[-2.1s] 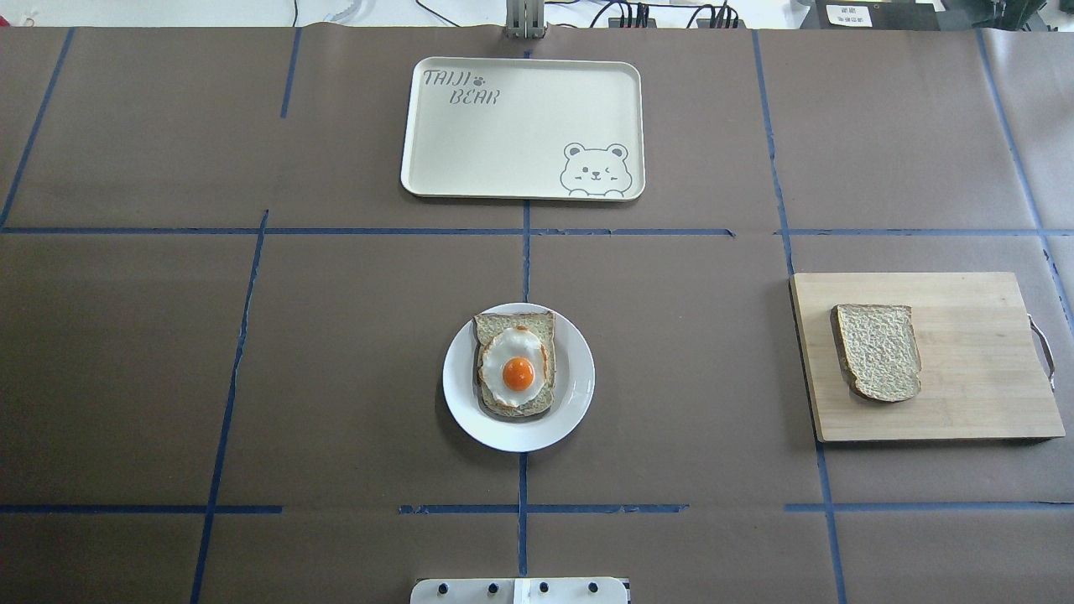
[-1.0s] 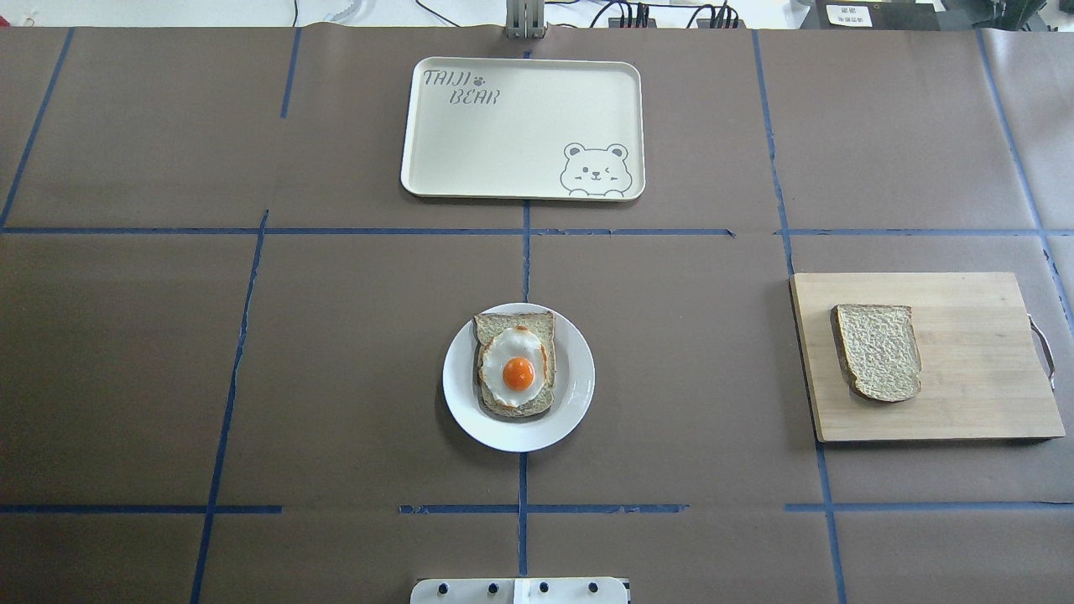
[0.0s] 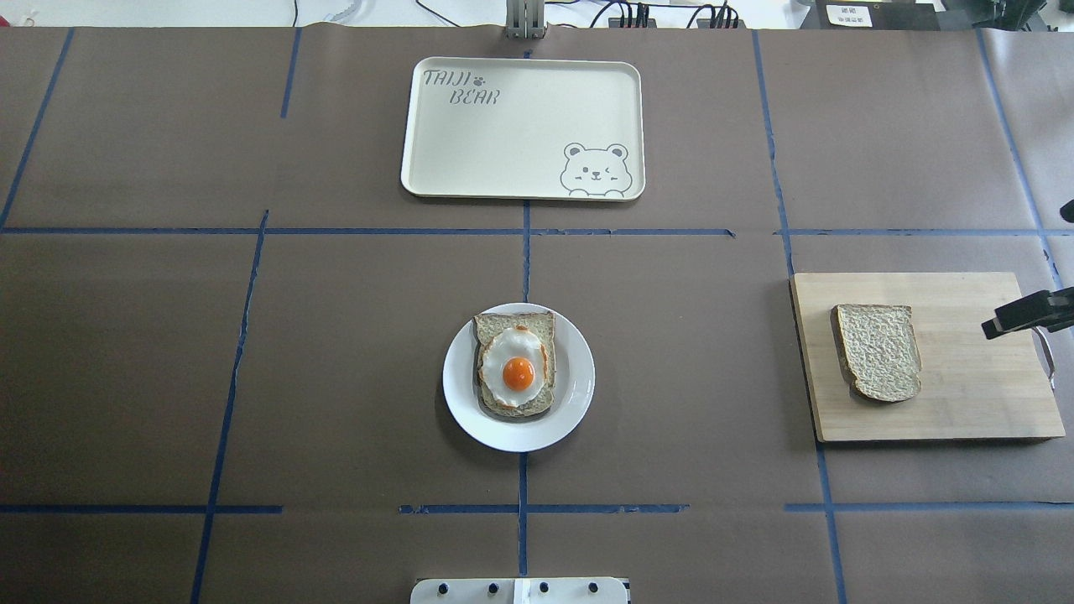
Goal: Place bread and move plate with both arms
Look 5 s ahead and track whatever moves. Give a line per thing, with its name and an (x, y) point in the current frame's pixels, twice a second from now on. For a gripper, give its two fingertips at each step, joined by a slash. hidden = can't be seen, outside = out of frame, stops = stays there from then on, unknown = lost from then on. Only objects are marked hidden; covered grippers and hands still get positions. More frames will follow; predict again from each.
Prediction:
plain bread slice: (876, 352) (876, 352) (876, 352) (876, 352) (876, 352) (876, 352) (876, 352) (879, 352) (871, 351) (816, 342) (705, 317)
robot's right gripper: (992, 330)/(1048, 324) (924, 335)/(976, 334) (898, 329)/(945, 332) (886, 334)/(933, 338) (890, 339)/(932, 343) (895, 342)/(930, 346) (896, 345)/(929, 348) (900, 347)/(920, 349) (904, 353)/(906, 353) (867, 340)/(869, 340) (747, 308)/(749, 309)

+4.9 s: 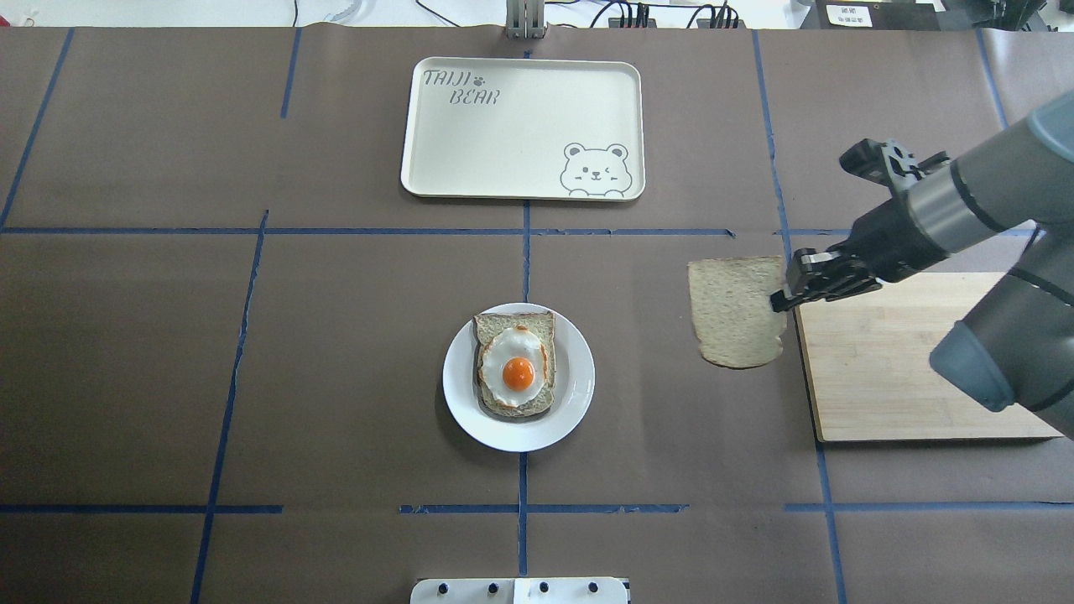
plain bread slice: (737, 310) (584, 340) (522, 344) (515, 349) (516, 359) stops
robot's left gripper: outside outside outside outside outside outside outside outside outside outside/(28, 262) (212, 314)/(267, 301)
robot's right gripper: (777, 308)/(779, 308) (620, 336)/(622, 336) (555, 337)/(557, 337) (550, 347)/(552, 347) (553, 359)/(555, 359) (553, 360)/(556, 360) (552, 357)/(554, 357) (543, 354)/(565, 354) (558, 341)/(611, 344) (678, 319)/(736, 330) (762, 299)/(821, 315)

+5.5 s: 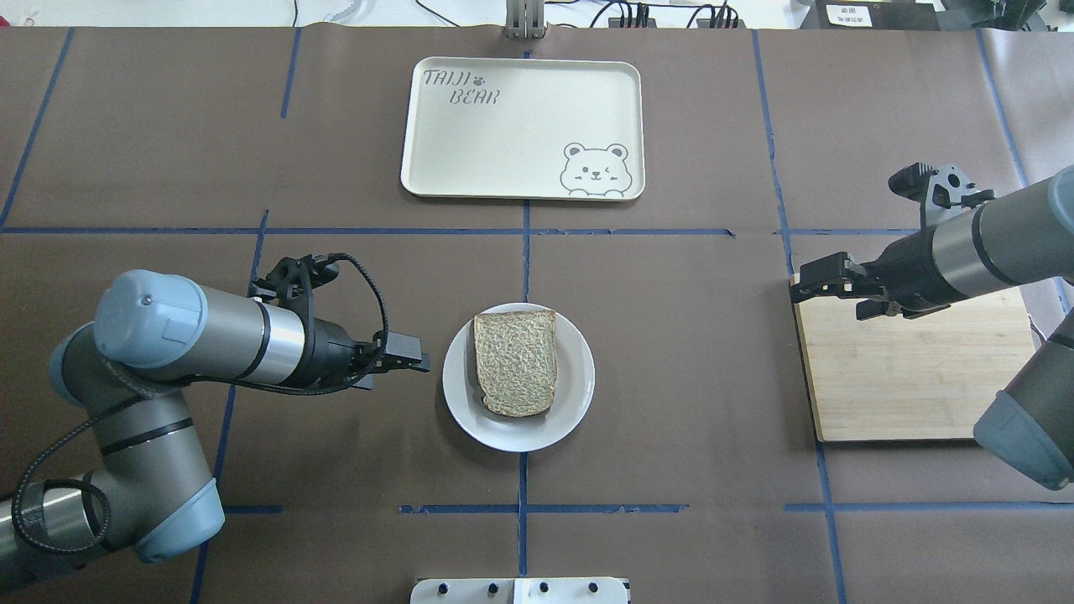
plain bread slice: (515, 362) (515, 362) (515, 362) (515, 362) (515, 362) (515, 362) (515, 362) (515, 362) (515, 362) (524, 355) (532, 337)
white round plate: (519, 377) (519, 377) (519, 377) (519, 377) (519, 377) (519, 377) (519, 377) (519, 377) (519, 377) (527, 372) (535, 358)
bread slice with fried egg: (513, 364) (513, 364) (513, 364) (513, 364) (513, 364) (513, 364) (513, 364) (513, 364) (513, 364) (522, 360) (530, 346)
robot's left gripper: (374, 378)/(426, 361) (414, 365)/(455, 338) (425, 367)/(455, 342) (433, 372)/(463, 347) (442, 377)/(470, 356) (454, 381)/(473, 366) (459, 388)/(474, 376) (461, 390)/(475, 380) (466, 390)/(476, 383) (477, 386)/(480, 384) (489, 379)/(491, 377)

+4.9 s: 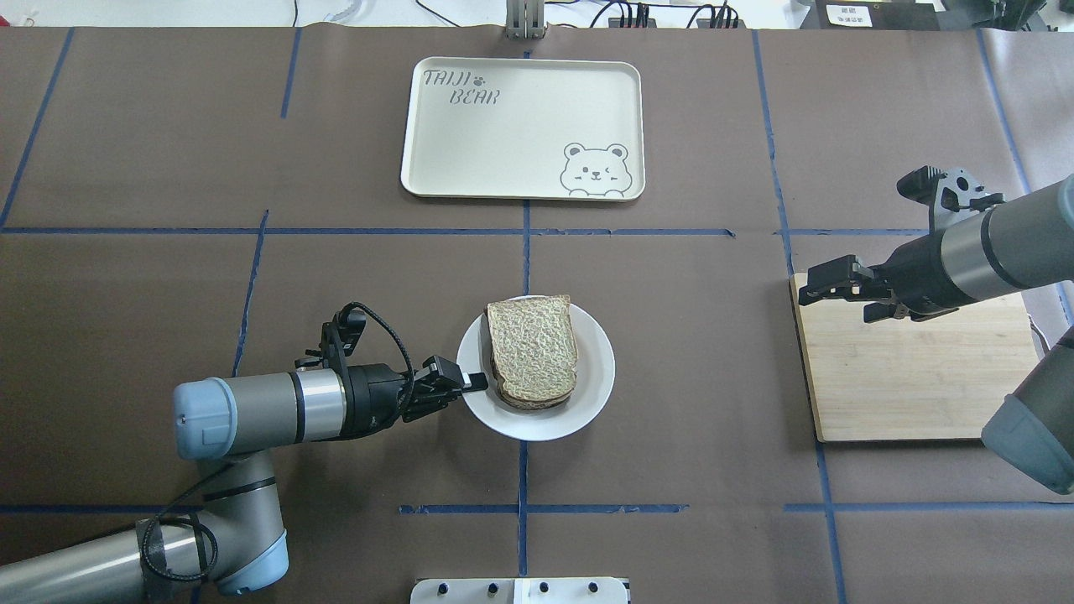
plain bread slice: (532, 347) (529, 286) (522, 185) (516, 103) (512, 97) (509, 96) (507, 101) stops
white round plate: (535, 367) (534, 309) (529, 206) (524, 123) (520, 116) (517, 115) (515, 119) stops
bread slice with fried egg: (530, 356) (528, 296) (522, 197) (516, 116) (512, 109) (509, 108) (508, 113) stops
robot's left gripper: (487, 381)/(489, 379) (488, 325)/(489, 323) (491, 223)/(492, 220) (487, 142)/(488, 140) (483, 136)/(485, 134) (483, 142)/(484, 140) (481, 153)/(483, 150) (471, 162)/(481, 147) (446, 147)/(456, 130) (364, 153)/(383, 130) (218, 128)/(244, 114)
robot's right gripper: (803, 298)/(862, 314) (811, 299)/(871, 315) (825, 298)/(885, 314) (847, 294)/(907, 314) (853, 296)/(913, 317) (854, 297)/(915, 318) (854, 297)/(914, 317) (854, 296)/(914, 317) (856, 293)/(916, 314) (877, 277)/(936, 299) (924, 276)/(986, 290)

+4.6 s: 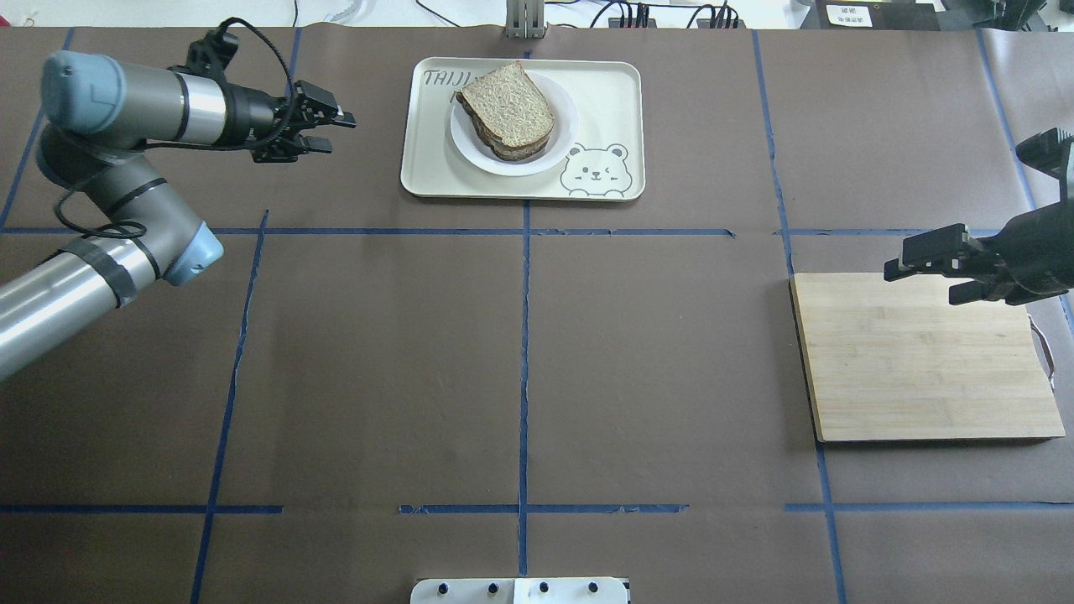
robot's left gripper: (329, 148)/(351, 124) (182, 118)/(210, 107) (35, 77)/(76, 82) outside outside outside outside outside outside outside outside
robot's right gripper: (888, 274)/(948, 295) (936, 276)/(998, 289) (1017, 280)/outside outside outside outside outside outside stops

